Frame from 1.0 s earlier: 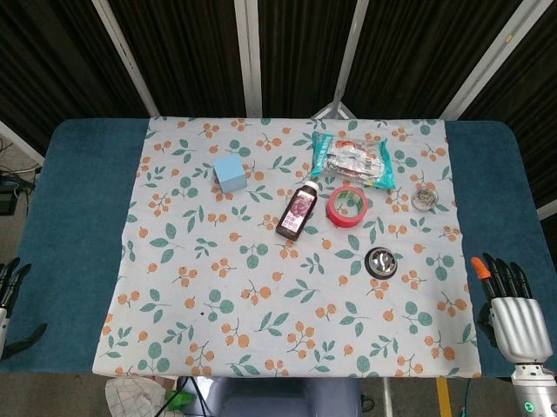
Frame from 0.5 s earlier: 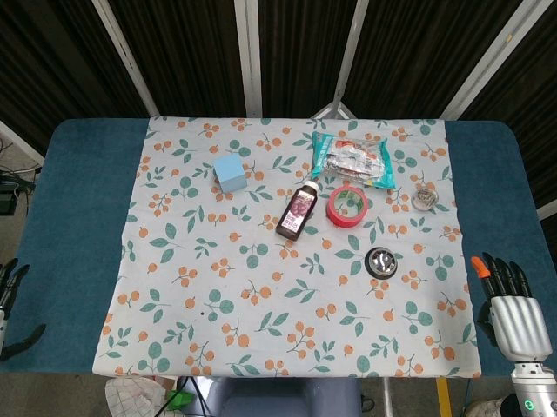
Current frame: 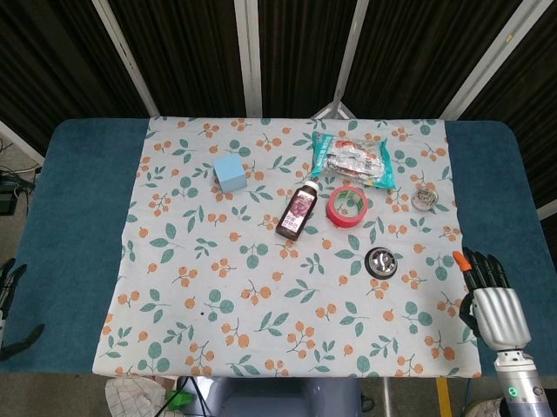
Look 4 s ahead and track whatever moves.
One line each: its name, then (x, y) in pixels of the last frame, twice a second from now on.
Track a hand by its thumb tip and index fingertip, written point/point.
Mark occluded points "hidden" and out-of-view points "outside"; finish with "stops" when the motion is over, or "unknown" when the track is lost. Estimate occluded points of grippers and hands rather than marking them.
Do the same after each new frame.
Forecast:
right robot hand: (470, 295)/(456, 253) (432, 268)/(418, 231) (407, 259)/(395, 226) (394, 259)/(382, 227) (389, 260)/(378, 231) (386, 263)/(373, 235) (386, 263)/(372, 234) (396, 252)/(383, 219) (432, 270)/(417, 231)

